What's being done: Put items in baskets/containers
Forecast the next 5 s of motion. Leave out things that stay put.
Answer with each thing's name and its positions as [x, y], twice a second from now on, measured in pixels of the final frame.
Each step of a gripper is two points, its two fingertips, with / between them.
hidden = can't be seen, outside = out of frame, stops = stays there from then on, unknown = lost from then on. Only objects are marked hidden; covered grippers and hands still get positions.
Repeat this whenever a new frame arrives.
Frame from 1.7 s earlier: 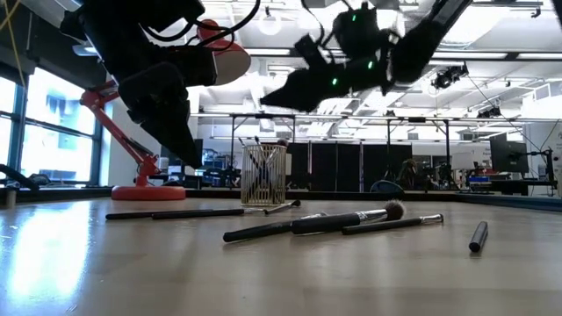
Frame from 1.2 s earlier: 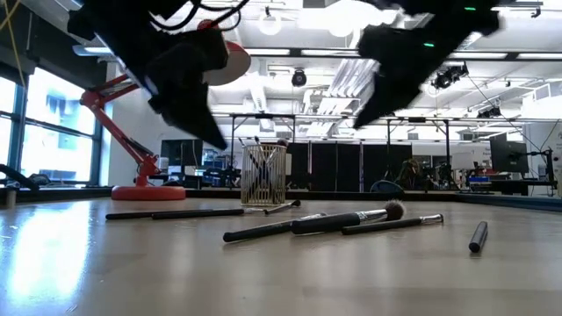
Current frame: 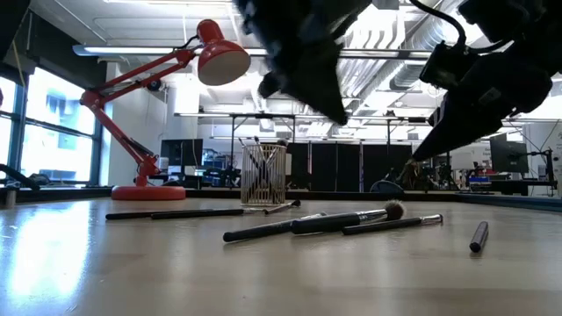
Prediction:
black makeup brush with silver ferrule: [276, 227] [273, 229] [271, 230] [270, 231] [270, 231] [270, 231] [268, 229] [263, 223] [259, 217] [255, 209] [251, 185]
thick fluffy powder brush: [348, 219] [350, 219] [353, 219] [354, 220] [353, 220] [353, 220] [351, 219] [348, 217] [344, 215] [351, 216] [362, 218]
slim black and silver makeup brush: [393, 225] [393, 225] [393, 225] [393, 225] [393, 225] [393, 225] [396, 225] [403, 226] [411, 227] [430, 231] [451, 235]
robot's left gripper: [347, 118]/[347, 118] [337, 167]/[346, 165] [322, 215]/[333, 214] [323, 224]/[335, 222] [316, 211]/[328, 209] [322, 209]/[335, 206] [330, 224]/[344, 221] [325, 230]/[337, 231] [320, 230]/[321, 230] [320, 222]/[320, 222] [318, 200]/[318, 200]

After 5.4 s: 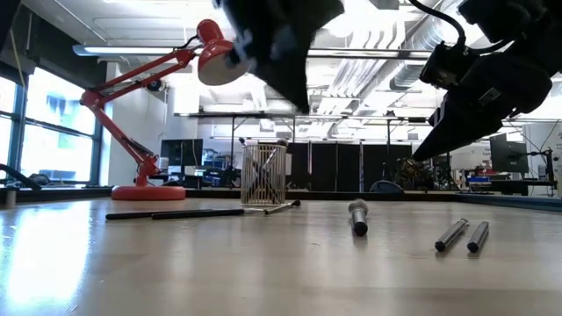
black makeup brush with silver ferrule: [246, 115] [249, 110] [253, 105] [256, 103] [258, 111] [260, 120] [264, 129] [267, 138] [265, 153] [262, 169] [262, 169]
robot's left gripper: [306, 110]/[306, 110] [283, 86]/[283, 86] [257, 59]/[257, 59] [272, 69]/[272, 69] [278, 82]/[278, 82] [279, 89]/[279, 89] [292, 85]/[292, 85] [292, 110]/[292, 110] [289, 112]/[293, 109] [288, 68]/[293, 63] [238, 103]/[239, 103]
robot's right gripper: [414, 159]/[414, 159] [413, 158]/[413, 158] [404, 152]/[404, 152] stops

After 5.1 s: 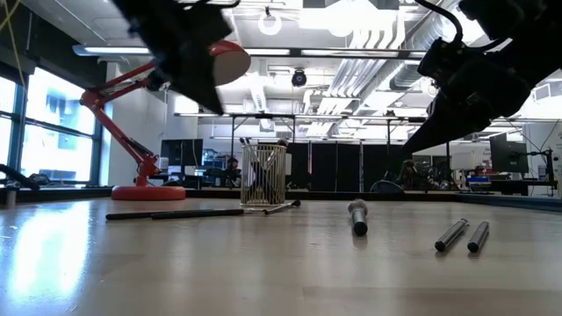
thin black makeup brush: [282, 207] [282, 207] [282, 207] [282, 207] [282, 207] [287, 208] [323, 209] [353, 178] [362, 139] [298, 94] [267, 109]
robot's left gripper: [223, 113]/[223, 113] [143, 193]/[143, 193] [154, 193]/[154, 193] [152, 193]/[152, 193] [152, 193]/[152, 193] [153, 193]/[153, 193] [153, 193]/[153, 193] [153, 192]/[153, 192] [164, 189]/[164, 189] [176, 185]/[176, 185] [175, 185]/[175, 185]
robot's right gripper: [403, 151]/[403, 151] [398, 146]/[398, 146] [331, 115]/[331, 115] [285, 161]/[289, 160] [284, 186]/[298, 187] [286, 210]/[300, 209] [294, 216]/[296, 216] [315, 165]/[316, 165] [329, 101]/[330, 102] [286, 51]/[286, 51] [254, 70]/[254, 70]

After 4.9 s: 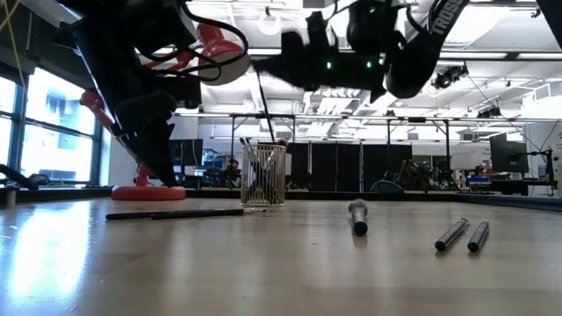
thin black makeup brush: [265, 104] [276, 132] [266, 168] [266, 168] [266, 168] [266, 168] [266, 168] hidden hidden hidden [266, 168]
fine-tipped black makeup brush: [209, 213] [209, 213] [209, 213] [209, 213] [209, 213] [209, 213] [209, 213] [209, 213] [208, 212] [205, 208] [256, 190]
robot's left gripper: [174, 185]/[174, 185] [175, 185]/[175, 185] [175, 186]/[175, 186] [194, 176]/[194, 176] [237, 149]/[238, 147] [260, 151]/[268, 145] [277, 173]/[289, 170] [259, 213]/[269, 213] [263, 219]/[266, 219] [266, 220]/[266, 220] [312, 174]/[312, 174]
robot's right gripper: [254, 60]/[254, 60] [261, 90]/[262, 91] [262, 91]/[270, 95] [310, 103]/[316, 103] [394, 154]/[394, 154] [403, 162]/[403, 162] stops

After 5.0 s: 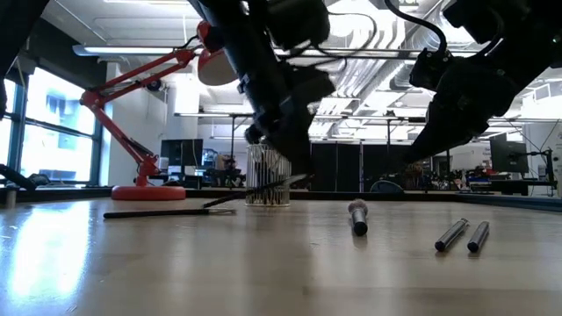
fine-tipped black makeup brush: [256, 190] [284, 140] [282, 111] [270, 130] [269, 159] [271, 169] stops
robot's left gripper: [312, 174]/[312, 174] [309, 101]/[309, 101] [284, 69]/[284, 69] [277, 89]/[277, 89] [279, 125]/[279, 125] [285, 115]/[293, 110] [304, 97]/[313, 96] [265, 121]/[274, 117] [269, 139]/[278, 138] [201, 200]/[201, 201] [213, 158]/[213, 158]

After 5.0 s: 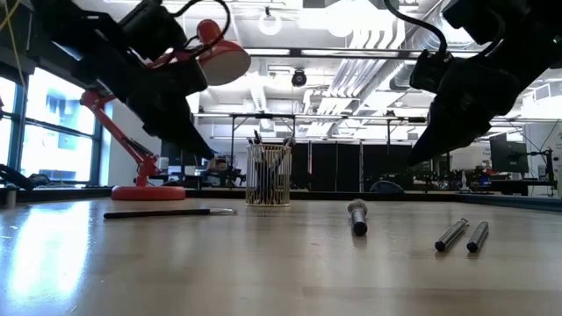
slim black and silver makeup brush: [451, 235] [451, 235] [451, 235] [451, 235] [451, 235] [451, 235] [451, 235] [427, 221] [397, 203] [366, 185] [312, 115]
slim black and silver makeup brush: [479, 237] [479, 237] [479, 237] [479, 237] [479, 237] [479, 237] [479, 237] [499, 232] [525, 227] [551, 221] [558, 218]
robot's left gripper: [213, 158]/[213, 158] [217, 132]/[217, 132] [183, 122]/[183, 122] [168, 137]/[168, 137] [165, 140]/[165, 140] [165, 141]/[165, 141] [165, 141]/[165, 141] [163, 143]/[163, 143] [164, 142]/[164, 142] [165, 142]/[165, 142] [168, 138]/[168, 138]
robot's right gripper: [406, 164]/[406, 164] [399, 153]/[399, 153] [404, 136]/[404, 136] [459, 168]/[464, 168] [453, 210]/[476, 207] [454, 210]/[472, 208] [453, 209]/[470, 208] [455, 240]/[473, 240] [407, 228]/[410, 228] [337, 168]/[337, 168] [287, 79]/[287, 79]

